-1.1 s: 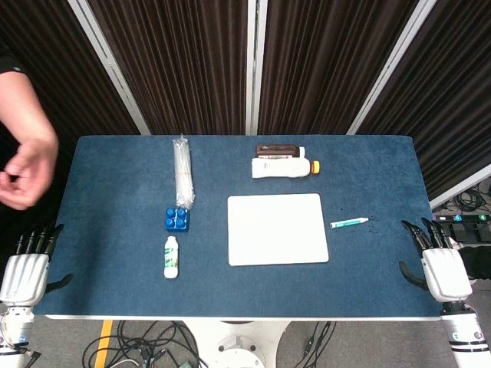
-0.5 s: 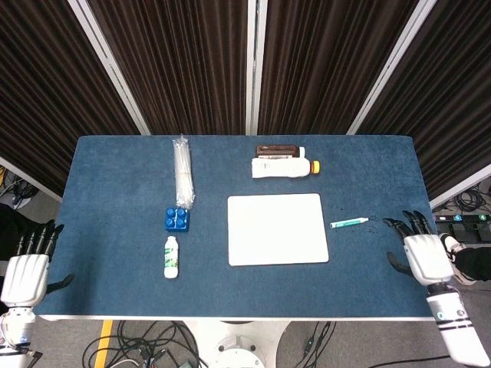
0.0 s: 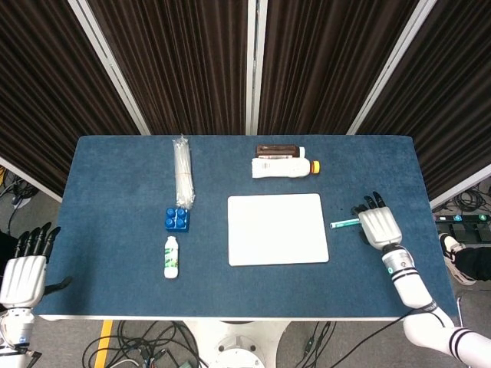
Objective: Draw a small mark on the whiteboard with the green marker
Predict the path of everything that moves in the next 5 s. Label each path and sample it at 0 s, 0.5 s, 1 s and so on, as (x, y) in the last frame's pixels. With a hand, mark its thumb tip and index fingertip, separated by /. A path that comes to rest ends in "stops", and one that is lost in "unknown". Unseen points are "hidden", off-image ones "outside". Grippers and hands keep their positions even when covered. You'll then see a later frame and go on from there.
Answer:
green marker: (349, 222) (349, 222) (349, 222) (340, 222) (291, 224) (266, 224) (253, 233) (260, 229) (266, 226) (298, 219) (336, 223)
right robot hand: (361, 230)/(352, 210) (349, 225)/(342, 209) (344, 225)/(338, 211) (338, 228)/(330, 209) (287, 225)/(283, 215) (262, 225)/(260, 217) (249, 235)/(248, 227) (255, 230)/(254, 222) (260, 227)/(258, 219) (290, 223)/(288, 213) (332, 228)/(327, 209)

